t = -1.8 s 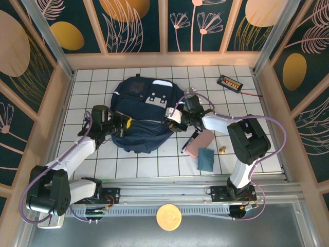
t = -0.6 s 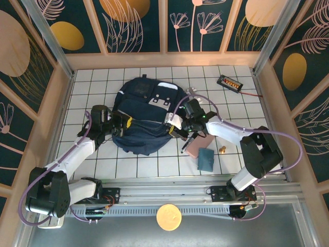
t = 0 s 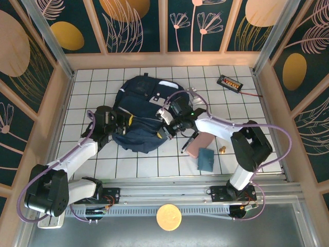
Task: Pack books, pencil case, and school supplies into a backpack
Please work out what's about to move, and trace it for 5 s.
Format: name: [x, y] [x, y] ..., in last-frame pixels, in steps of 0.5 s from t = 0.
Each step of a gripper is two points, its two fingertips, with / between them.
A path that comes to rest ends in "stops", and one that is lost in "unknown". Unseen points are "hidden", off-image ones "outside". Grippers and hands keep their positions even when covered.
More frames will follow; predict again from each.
navy backpack: [147, 113] [134, 110] [131, 111] [136, 111] [140, 110] [142, 110] [142, 110] [142, 110] [142, 109] [149, 105] [150, 106]
left gripper: [133, 117]/[131, 123] [130, 119]/[129, 125] [134, 121]/[133, 128] [138, 122]/[136, 128] [141, 122]/[139, 128] [143, 100]/[130, 114] [146, 112]/[134, 121] [148, 124]/[139, 129] [148, 123]/[142, 128] [156, 113]/[153, 116] [156, 115]/[153, 118]
right gripper: [158, 134]/[160, 137] [158, 109]/[160, 114] [159, 113]/[162, 117] [156, 121]/[159, 126] [151, 130]/[154, 134] [155, 130]/[158, 135] [158, 129]/[160, 133] [158, 129]/[161, 133] [159, 128]/[161, 132] [163, 129]/[166, 133] [175, 117]/[177, 122]

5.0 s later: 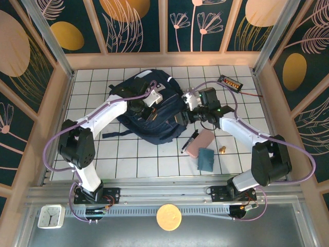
navy backpack: [150, 106] [149, 106] [149, 106] [150, 105] [153, 102] [157, 98] [158, 97] [158, 98] [152, 104] [150, 107] [150, 109]
left gripper: [156, 115]/[153, 118] [156, 114]/[153, 118] [156, 113]/[153, 117] [159, 107]/[157, 111] [164, 96]/[163, 101] [166, 87]/[168, 92] [167, 84]/[169, 89] [163, 87]/[165, 92] [156, 103]/[156, 108] [153, 110]/[152, 115] [152, 112]/[151, 117]
right gripper: [175, 117]/[177, 122] [170, 123]/[173, 128] [168, 126]/[171, 131] [166, 126]/[169, 130] [158, 123]/[159, 128] [147, 116]/[147, 121] [129, 110]/[128, 114] [139, 118]/[129, 126] [183, 111]/[184, 119] [190, 141]/[208, 145] [195, 158]/[217, 160]

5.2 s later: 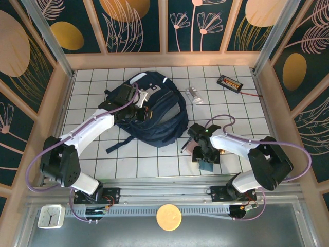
pink pencil case: [200, 143] [200, 142] [200, 142] [200, 142] [200, 142] [200, 142] [200, 142] [201, 141] [201, 141] [183, 111] [168, 107]
left gripper: [152, 112]/[151, 117] [151, 112]/[150, 117] [150, 110]/[150, 114] [150, 107]/[150, 111] [147, 107]/[147, 111] [146, 109]/[146, 113] [147, 110]/[147, 114] [147, 110]/[147, 114] [147, 111]/[147, 115] [147, 110]/[147, 114] [148, 108]/[148, 112]
right gripper: [195, 162]/[217, 163] [204, 155]/[210, 156] [184, 133]/[188, 136] [164, 111]/[167, 115] [161, 99]/[170, 109] [185, 118]/[202, 132] [192, 126]/[209, 140] [192, 131]/[209, 143] [193, 135]/[209, 146] [177, 105]/[191, 117] [163, 103]/[175, 113]

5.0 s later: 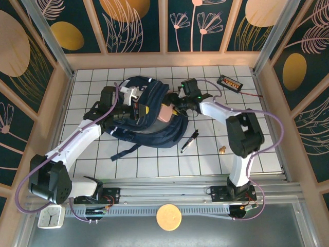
navy backpack: [146, 113] [146, 113] [145, 113] [145, 113] [143, 111] [143, 107] [144, 105] stops
left gripper: [148, 108]/[148, 112] [149, 107]/[149, 111] [148, 109]/[147, 113] [147, 107]/[135, 113] [130, 114]/[116, 130] [120, 118]/[110, 138] [119, 117]/[114, 135] [120, 115]/[116, 134] [121, 117]/[118, 135] [121, 114]/[119, 129] [122, 113]/[120, 128]
right gripper: [163, 103]/[175, 113] [158, 104]/[162, 115] [163, 96]/[174, 109] [167, 107]/[182, 120] [169, 115]/[180, 122] [171, 111]/[179, 116] stops

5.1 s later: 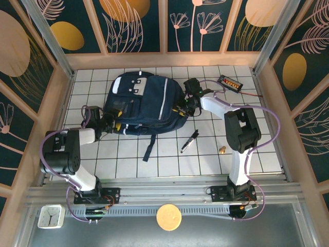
navy backpack: [144, 104] [145, 102] [148, 103] [149, 103] [150, 103] [150, 104] [150, 104] [146, 104] [142, 103] [138, 101] [138, 101]
left gripper: [122, 113]/[120, 128] [122, 115]/[120, 121] [125, 113]/[124, 120] [126, 113]/[125, 120] [126, 114]/[125, 121] [127, 115]/[126, 122] [127, 115]/[126, 122] [125, 116]/[123, 123] [119, 113]/[117, 119] [119, 107]/[113, 128] [135, 114]/[131, 127]
right gripper: [173, 109]/[180, 114] [173, 106]/[183, 111] [157, 116]/[165, 121] [146, 125]/[151, 128] [146, 125]/[151, 127] [147, 127]/[152, 129] [149, 129]/[153, 130] [171, 124]/[175, 125] [172, 120]/[176, 121] [153, 127]/[157, 128] [153, 127]/[157, 128]

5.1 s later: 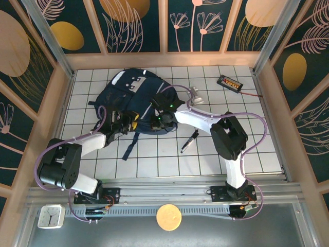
navy backpack: [138, 101] [138, 104] [135, 107] [134, 106] [134, 107] stops
left gripper: [138, 116]/[135, 127] [133, 119]/[131, 125] [126, 118]/[124, 124] [122, 107]/[121, 112] [122, 103]/[118, 115] [124, 120]/[119, 139] [124, 122]/[119, 136] [124, 124]/[120, 133] [124, 125]/[120, 132] [124, 126]/[118, 132] [124, 117]/[116, 130]
right gripper: [153, 127]/[157, 128] [159, 124]/[162, 126] [166, 114]/[169, 116] [160, 116]/[163, 119] [148, 127]/[151, 131] [147, 125]/[150, 129] [150, 123]/[154, 127] [154, 121]/[157, 125] [159, 116]/[162, 119] [163, 108]/[166, 110] [158, 114]/[163, 118]

